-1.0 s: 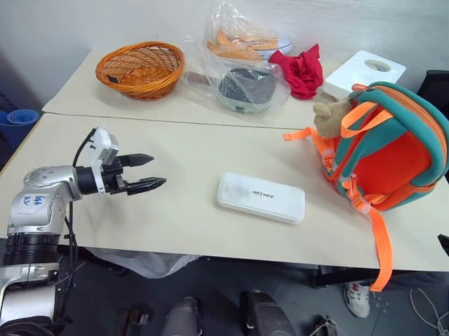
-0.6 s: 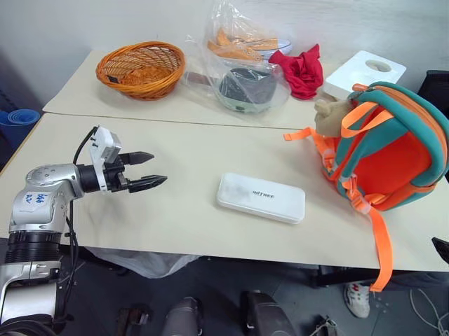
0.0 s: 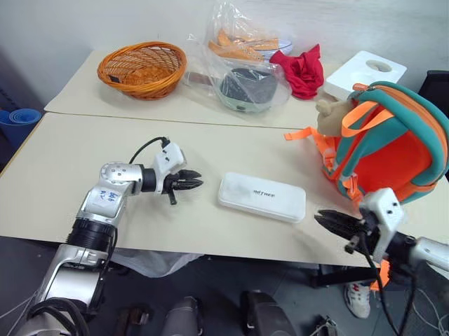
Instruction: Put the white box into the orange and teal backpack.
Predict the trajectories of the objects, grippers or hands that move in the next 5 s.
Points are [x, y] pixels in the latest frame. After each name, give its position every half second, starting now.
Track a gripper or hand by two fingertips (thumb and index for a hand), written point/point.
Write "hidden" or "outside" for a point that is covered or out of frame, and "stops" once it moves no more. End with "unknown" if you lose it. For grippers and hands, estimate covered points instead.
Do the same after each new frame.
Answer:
white box: [261, 198] [261, 198] [261, 198] [260, 198] [259, 197] [260, 190] [256, 160] [227, 138] [196, 115] [207, 93] [245, 118]
orange and teal backpack: [386, 147] [386, 147] [386, 147] [386, 147] [386, 147] [386, 147] [386, 146] [386, 141] [385, 136] [348, 159] [338, 179]
beige plush zipper charm: [332, 118] [332, 118] [332, 118] [332, 118] [332, 118] [332, 118] [332, 117] [331, 112] [330, 111] [289, 149] [299, 181]
left gripper: [203, 183]/[201, 175] [217, 188]/[215, 186] [217, 192]/[217, 192] [222, 187]/[218, 189] [239, 189]/[232, 195] [241, 186]/[237, 190] [229, 158]/[225, 164] [204, 141]/[201, 147] [177, 122]/[175, 129] [181, 105]/[178, 111] [210, 128]/[207, 126]
right gripper: [314, 216]/[318, 211] [306, 202]/[307, 200] [303, 195]/[304, 194] [302, 200]/[303, 198] [300, 202]/[301, 200] [307, 201]/[312, 198] [335, 190]/[351, 183] [331, 162]/[341, 157] [322, 144]/[328, 141] [297, 189]/[303, 185] [322, 223]/[328, 217]

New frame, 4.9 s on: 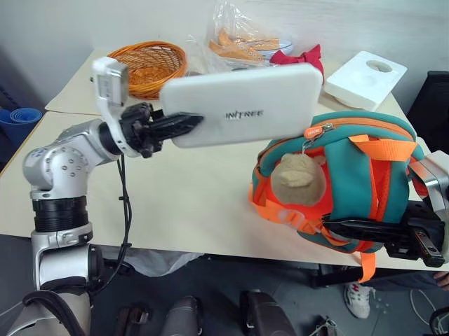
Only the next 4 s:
white box: [241, 106] [269, 155] [319, 164] [319, 168] hidden hidden hidden hidden hidden
orange and teal backpack: [338, 179] [340, 178] [341, 175] [341, 173] [336, 172] [332, 171] [335, 171] [339, 170] [343, 170]
beige plush zipper charm: [298, 180] [301, 185] [295, 180] [288, 169] [271, 150] [254, 130] [247, 159] [245, 182] [243, 183]
left gripper: [204, 118]/[201, 122] [239, 160]/[238, 142] [280, 165]/[281, 145] [235, 147]/[237, 119] [238, 133]/[239, 114] [241, 118]/[241, 108] [242, 153]/[241, 147] [218, 177]/[216, 164] [187, 169]/[182, 148]
right gripper: [322, 223]/[328, 218] [320, 220]/[326, 214] [306, 215]/[312, 210] [305, 208]/[311, 204] [312, 207]/[318, 202] [319, 205]/[325, 201] [329, 206]/[334, 201] [361, 205]/[373, 194] [412, 202]/[422, 183]
human hand: [433, 276]/[437, 284] [434, 279]/[438, 286] outside outside outside outside outside [427, 277]/[425, 284] [429, 279]/[427, 286]

